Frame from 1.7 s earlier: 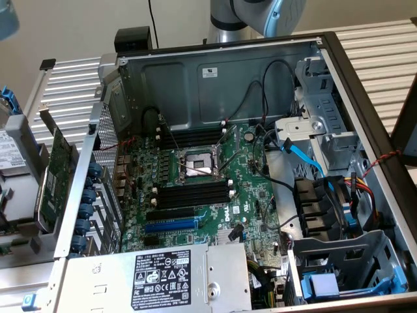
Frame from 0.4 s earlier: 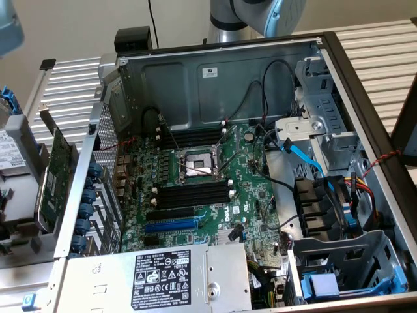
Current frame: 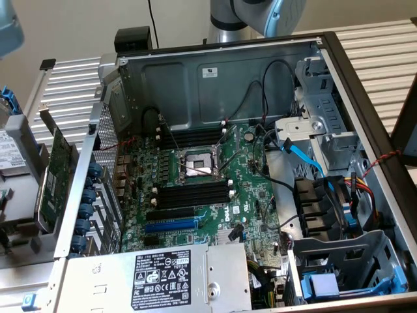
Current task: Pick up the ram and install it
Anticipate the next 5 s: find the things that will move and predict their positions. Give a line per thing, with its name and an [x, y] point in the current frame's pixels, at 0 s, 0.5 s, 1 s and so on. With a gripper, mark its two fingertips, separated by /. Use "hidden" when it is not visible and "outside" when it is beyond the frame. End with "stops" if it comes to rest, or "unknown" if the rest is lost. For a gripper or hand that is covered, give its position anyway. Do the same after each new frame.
green RAM stick: hidden hidden hidden [3, 230] [2, 219] [2, 208] [2, 196] [2, 184] [3, 171] [3, 157] [3, 142]

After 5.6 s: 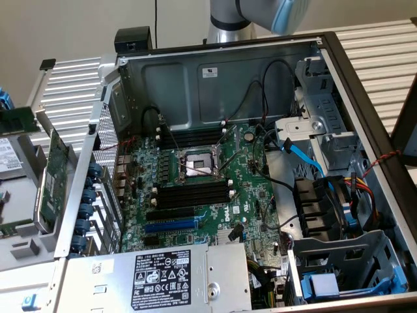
green RAM stick: [4, 123] [8, 114] [12, 106] [27, 101] [44, 98] [63, 95] [82, 92] [97, 87] [109, 81] [121, 75] [133, 68]
black robot gripper: outside outside [23, 100]/[25, 96] [38, 97]/[40, 94] [58, 94]/[60, 91] [78, 91]/[80, 87] [99, 87]/[100, 84] [114, 82]/[115, 79] [126, 76]/[127, 73] [138, 70]/[139, 66] [149, 63]/[150, 60]

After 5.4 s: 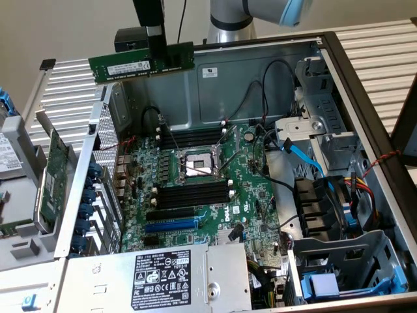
green RAM stick: [142, 63] [146, 62] [150, 60] [154, 58] [158, 55] [163, 52] [167, 50] stops
black robot gripper: [159, 58]/[160, 55] [162, 57]/[163, 53] [166, 55]/[167, 52] [170, 53]/[171, 50] [175, 50]/[175, 47] [179, 47]/[180, 44] [184, 45]/[184, 41] [185, 43]/[186, 40] [186, 43]/[186, 40] [186, 44]/[186, 40] [186, 47]/[186, 44]

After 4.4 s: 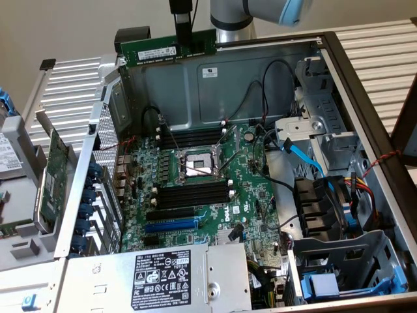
green RAM stick: [169, 48] [169, 50] [171, 56] [172, 60] [172, 65] [173, 72] [175, 77] [177, 83] [179, 89] [182, 95] [183, 101]
black robot gripper: [186, 43]/[186, 40] [186, 46]/[186, 43] [186, 52]/[187, 49] [187, 56]/[187, 53] [187, 62]/[188, 59] [188, 68]/[189, 65] [190, 73]/[191, 70] [192, 79]/[192, 76] [193, 85]/[194, 82] [196, 91]/[196, 88] [196, 97]/[197, 93]

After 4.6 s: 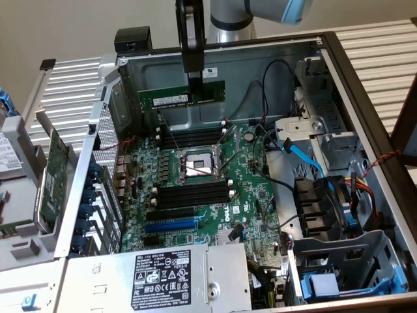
green RAM stick: [182, 96] [183, 102] [183, 107] [183, 112] [184, 117] [184, 123] [185, 128] [185, 133] [186, 136] [186, 138] [186, 140]
black robot gripper: [196, 93]/[197, 89] [197, 98]/[197, 94] [197, 103]/[197, 100] [197, 108]/[197, 105] [197, 114]/[198, 111] [197, 119]/[198, 116] [198, 125]/[199, 122] [199, 130]/[199, 126] [199, 132]/[199, 129] [199, 135]/[199, 132] [199, 137]/[199, 134]

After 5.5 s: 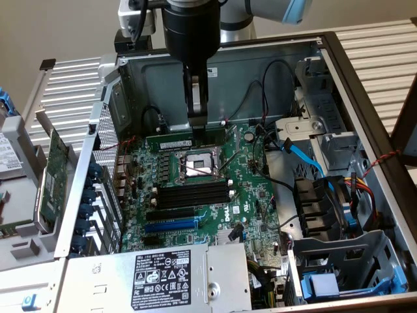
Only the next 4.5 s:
green RAM stick: [186, 142] [186, 143] [186, 143] [187, 146] [187, 150] [188, 153] [188, 155] [188, 158] [189, 161] [189, 165]
black robot gripper: [199, 139]/[199, 136] [199, 140]/[199, 136] [199, 140]/[199, 137] [200, 144]/[200, 140] [200, 147]/[200, 144] [200, 150]/[201, 147] [200, 153]/[201, 150] [201, 156]/[201, 153] [201, 159]/[201, 156] [201, 163]/[201, 160]

